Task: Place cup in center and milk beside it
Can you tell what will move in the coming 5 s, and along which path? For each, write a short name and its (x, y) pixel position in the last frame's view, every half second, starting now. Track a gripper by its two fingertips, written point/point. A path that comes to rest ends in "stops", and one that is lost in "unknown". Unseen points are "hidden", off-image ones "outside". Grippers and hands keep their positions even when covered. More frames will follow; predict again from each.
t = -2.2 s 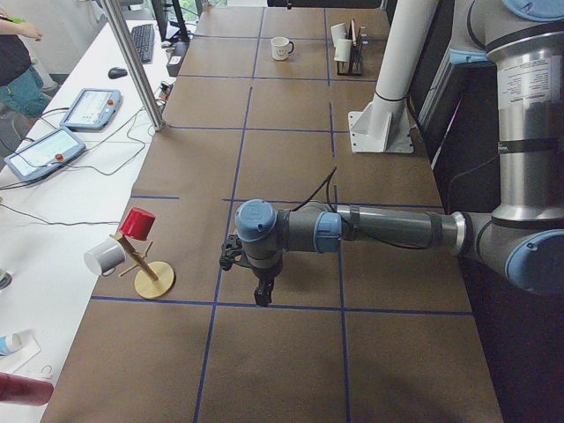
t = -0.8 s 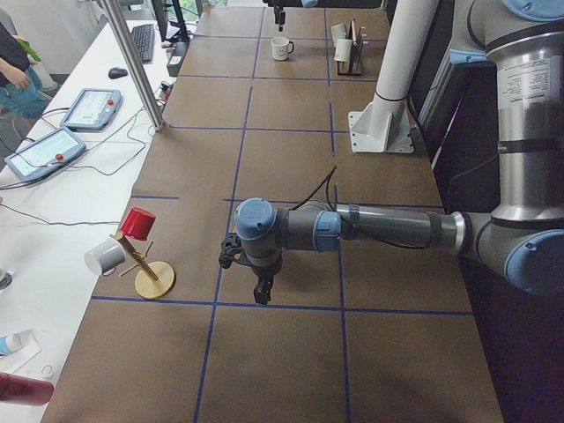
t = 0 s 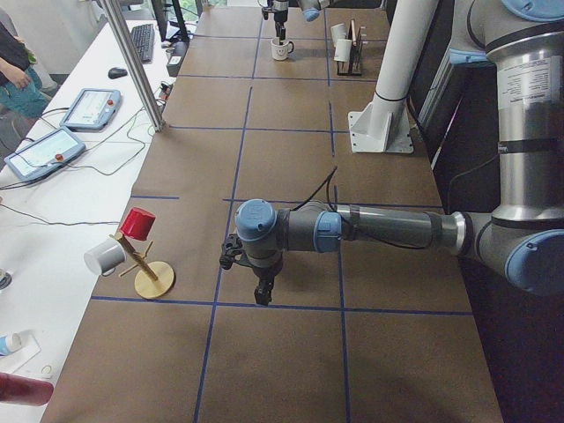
white mug with dark handle: (281, 48) (279, 49) (276, 50) (266, 69) (260, 85) (261, 96) (263, 108) (264, 115) stops
robot's left gripper: (268, 300)/(277, 270) (268, 300)/(277, 269) (268, 299)/(277, 269) (267, 297)/(277, 267) (267, 295)/(277, 265) (268, 296)/(277, 266) (269, 297)/(278, 267) (269, 297)/(278, 267) (264, 294)/(274, 265) (243, 280)/(256, 252) (237, 273)/(250, 245)
robot's right gripper: (282, 49)/(279, 43) (281, 50)/(280, 48) (275, 51)/(275, 51) (262, 62)/(262, 62) (261, 91)/(261, 91) (265, 107)/(265, 107) (268, 112)/(268, 111) (264, 111)/(267, 105) (254, 87)/(259, 76) (248, 43)/(249, 35) (260, 14)/(256, 6)

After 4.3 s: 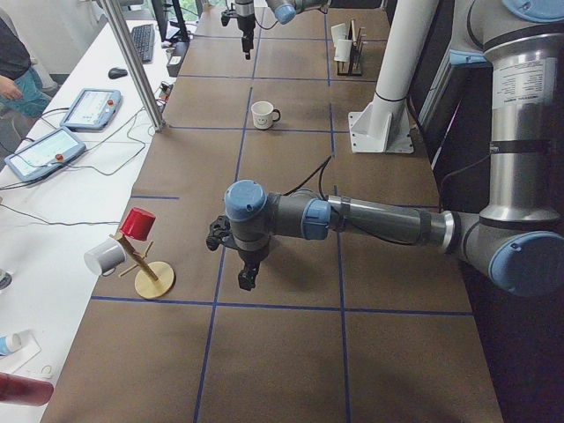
blue and white milk carton: hidden hidden (258, 228) (258, 228) (258, 228) (258, 228) (258, 228) (253, 207) (246, 182) (252, 146) (258, 124)
robot's left gripper: (251, 285)/(263, 257) (238, 276)/(252, 248) (233, 262)/(247, 235) (234, 236)/(244, 209) (248, 218)/(254, 193) (251, 223)/(257, 200) (250, 234)/(256, 211) (249, 226)/(252, 212) (236, 193)/(239, 183) (249, 136)/(250, 129) (257, 114)/(258, 107)
robot's right gripper: (250, 60)/(252, 51) (252, 21)/(250, 13) (276, 8)/(271, 1) (284, 9)/(281, 2) stops

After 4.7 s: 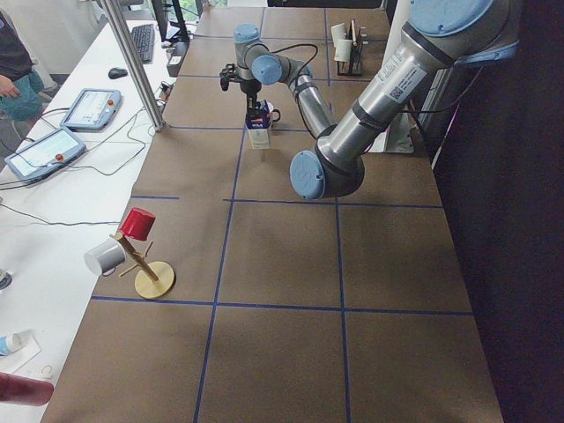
robot's left gripper: (254, 121)/(254, 114) (259, 111)/(259, 104) (256, 112)/(257, 106) (253, 115)/(254, 102) (243, 110)/(246, 96) (228, 155)/(238, 137) (228, 231)/(242, 208) (250, 286)/(261, 258) (256, 297)/(262, 268) stops

